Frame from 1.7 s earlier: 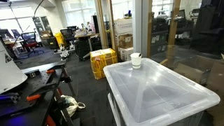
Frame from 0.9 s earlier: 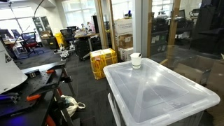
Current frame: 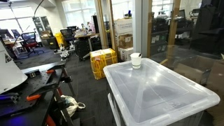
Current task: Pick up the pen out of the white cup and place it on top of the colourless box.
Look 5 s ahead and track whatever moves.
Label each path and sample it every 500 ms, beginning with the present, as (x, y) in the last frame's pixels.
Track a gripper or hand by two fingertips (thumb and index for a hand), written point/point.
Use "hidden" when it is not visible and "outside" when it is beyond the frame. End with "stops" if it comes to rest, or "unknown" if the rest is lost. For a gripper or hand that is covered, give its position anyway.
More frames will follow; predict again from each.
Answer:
gripper: outside outside outside outside/(114, 1) outside outside outside outside/(125, 6) (130, 13)/(128, 16) (129, 24)/(128, 24) (127, 30)/(126, 30)

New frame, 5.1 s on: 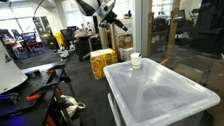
gripper: (127, 30)/(126, 30) (127, 32)/(126, 31) (126, 36)/(126, 35) (125, 42)/(126, 40) (127, 42)/(127, 41) (129, 44)/(129, 42) (130, 49)/(130, 47) (131, 52)/(131, 50) (131, 53)/(132, 51) (133, 53)/(134, 52) (136, 55)/(136, 53)

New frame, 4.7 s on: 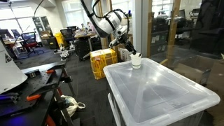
black and white marker pen: (138, 60) (138, 60) (138, 60) (138, 60) (138, 60) (137, 60) (135, 58) (134, 54) (134, 50) (133, 44) (135, 43)
passer-by's hand: outside outside outside outside outside outside (24, 49)/(22, 52) (70, 40)/(68, 43) outside outside outside
gripper: (135, 54)/(135, 52) (136, 56)/(136, 54) (137, 57)/(137, 55) (138, 57)/(138, 55) (139, 57)/(139, 57) (138, 57)/(138, 56) (136, 54)/(136, 54) (135, 51)/(135, 51) (134, 46)/(134, 46) (132, 41)/(133, 40) (134, 40)/(134, 39)

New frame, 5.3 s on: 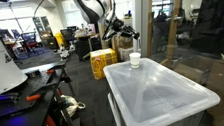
black and white marker pen: (139, 41) (145, 32) (144, 30) (141, 29) (139, 29) (141, 24) (142, 24) (143, 26) (143, 27) (142, 34) (142, 41)
gripper: (137, 38)/(138, 37) (144, 29)/(145, 28) (144, 27)/(144, 26) (141, 28)/(142, 26) (138, 28)/(139, 26) (142, 22)/(143, 20) (151, 12)/(152, 9) (161, 8)/(163, 5) (143, 27)/(145, 25) (141, 35)/(144, 33) (141, 40)/(144, 39)

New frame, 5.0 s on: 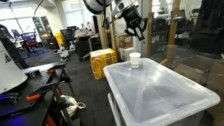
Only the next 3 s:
black and white marker pen: (142, 41) (142, 43) (142, 47) (142, 56) (142, 65) (144, 75) (144, 80)
gripper: (141, 40)/(144, 39) (140, 42)/(143, 41) (141, 47)/(144, 46) (139, 55)/(142, 55) (140, 65)/(143, 65) (142, 75)/(145, 75) (139, 72)/(149, 73)

